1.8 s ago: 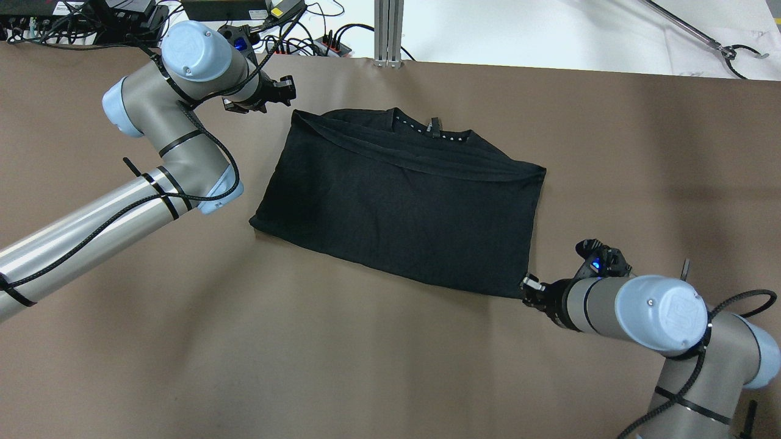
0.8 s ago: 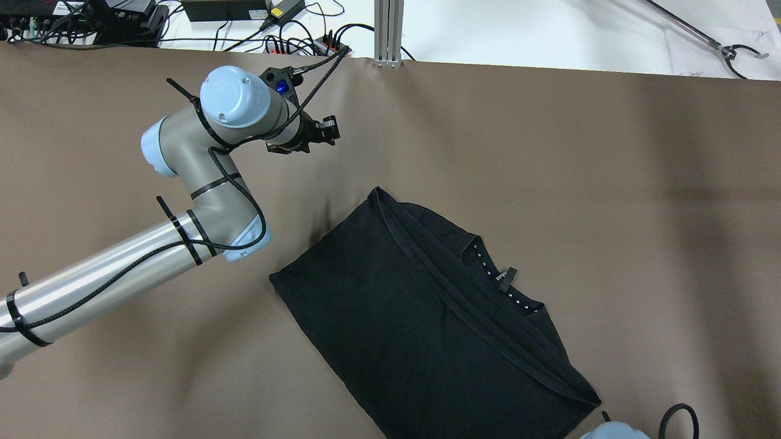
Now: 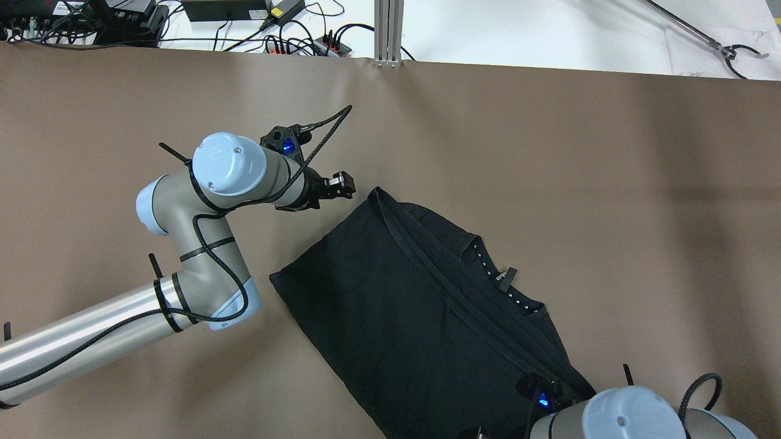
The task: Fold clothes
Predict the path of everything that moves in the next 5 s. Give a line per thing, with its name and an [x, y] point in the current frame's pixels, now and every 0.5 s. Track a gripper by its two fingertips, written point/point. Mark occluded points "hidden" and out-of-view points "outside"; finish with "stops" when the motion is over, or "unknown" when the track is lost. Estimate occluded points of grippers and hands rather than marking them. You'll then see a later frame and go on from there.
black T-shirt: [430, 328] [430, 328] [430, 328] [430, 328] [427, 325] [414, 311] [400, 297] [390, 279] [392, 246] stops
robot's left gripper: [318, 214]/[348, 204] [284, 246]/[314, 237] [265, 269]/[294, 262] [267, 277]/[292, 270] [275, 285]/[290, 280] [275, 268]/[276, 268] [269, 197]/[270, 196] [332, 122]/[332, 121] [360, 97]/[362, 97] [328, 100]/[361, 94] [293, 115]/[332, 107]
robot's right gripper: [462, 429]/outside [459, 398]/[504, 422] [461, 383]/[505, 408] [461, 382]/[505, 407] [460, 379]/[504, 403] [459, 377]/[503, 402] [461, 369]/[504, 394] [465, 358]/[507, 384] [465, 341]/[506, 367] [460, 316]/[500, 343] [441, 310]/[474, 341]

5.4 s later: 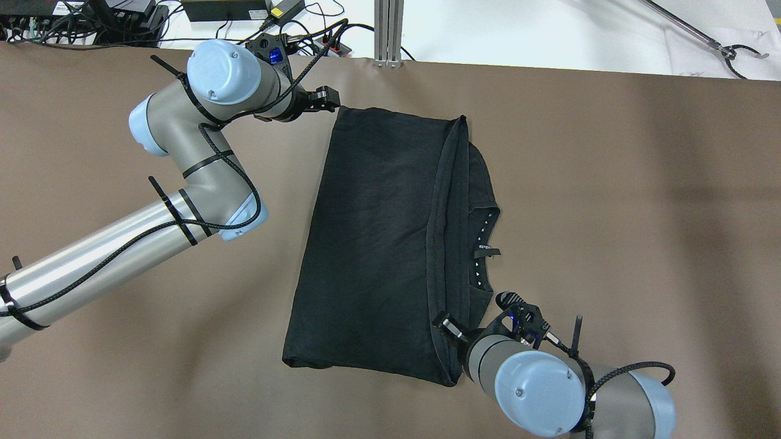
robot's right gripper: [440, 332]/[469, 357] [434, 349]/[462, 368] [427, 348]/[449, 352] [431, 353]/[449, 354] [441, 357]/[442, 357] [462, 356]/[462, 356] [472, 370]/[473, 370] [467, 377]/[476, 378] [447, 347]/[491, 351] [444, 311]/[489, 311] [440, 304]/[484, 302]

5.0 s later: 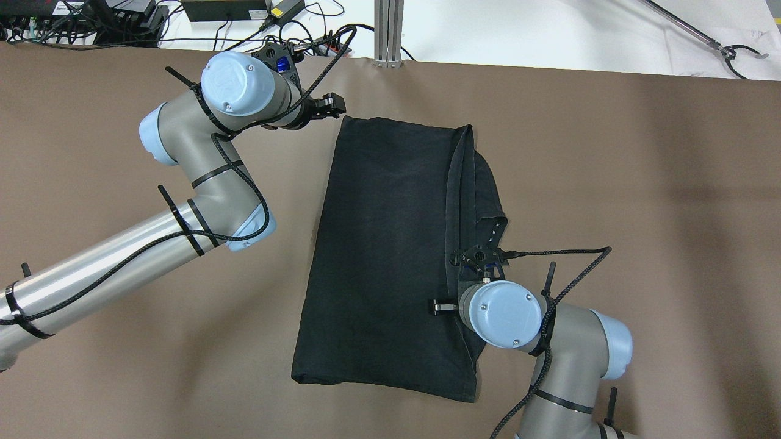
robot's right gripper: [440, 304]/[484, 302] [461, 303]/[504, 298] [495, 299]/[538, 292] [460, 248]/[503, 244] [453, 214]/[493, 212] [478, 205]/[518, 203] [438, 251]/[476, 274] [446, 303]/[475, 340] [444, 343]/[469, 380] [446, 353]/[470, 387] [453, 365]/[460, 375]

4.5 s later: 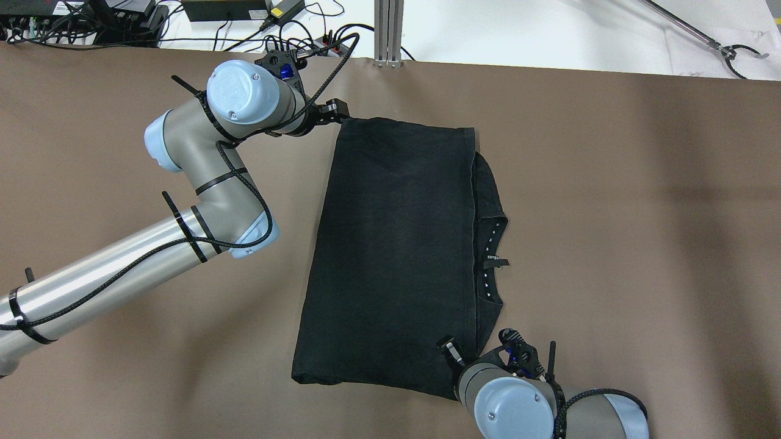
black T-shirt: [398, 260] [398, 260] [398, 260] [399, 261] [401, 263] [404, 264] [404, 265] [404, 265] [404, 267] [407, 276] [413, 253]
robot's left gripper: [300, 129]/[339, 119] [301, 131]/[340, 121] [306, 136]/[344, 125] [293, 219]/[332, 202] [286, 328]/[322, 310] [286, 371]/[312, 356] [293, 391]/[313, 378] [307, 388]/[307, 388] [306, 387]/[307, 386] [304, 390]/[305, 390] [327, 298]/[328, 297]
robot's right gripper: [446, 353]/[470, 387] [453, 365]/[460, 375] [457, 368]/[459, 371] [460, 369]/[462, 372] [460, 369]/[462, 372] [463, 369]/[465, 372] [462, 369]/[465, 372] [464, 369]/[466, 372] [464, 369]/[466, 372] [467, 375]/[469, 379] [472, 293]/[474, 297]

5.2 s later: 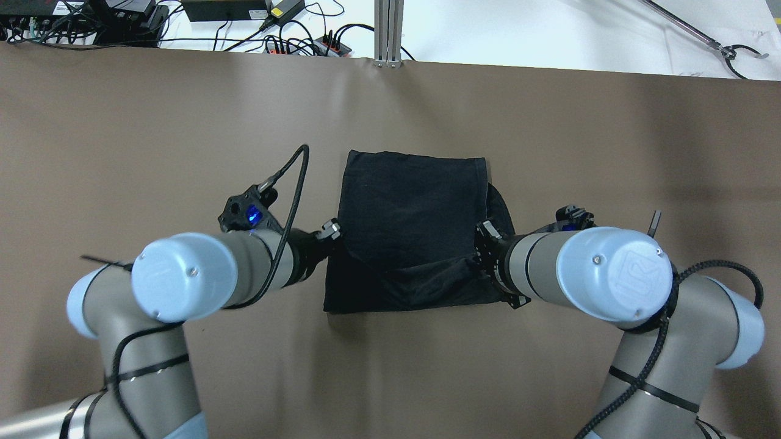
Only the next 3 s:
black T-shirt: [416, 233] [422, 230] [423, 218] [423, 205] [423, 199] stops
robot's left gripper: [336, 247]/[337, 247] [353, 166]/[354, 166] [364, 129]/[364, 128] [344, 119]/[368, 103] [320, 107]/[357, 93] [197, 82]/[239, 89] [32, 74]/[79, 96]
robot's right gripper: [476, 257]/[478, 261] [485, 223]/[486, 226] [486, 179]/[488, 183] [499, 129]/[517, 148] [525, 128]/[558, 150] [632, 131]/[676, 134] [748, 127]/outside

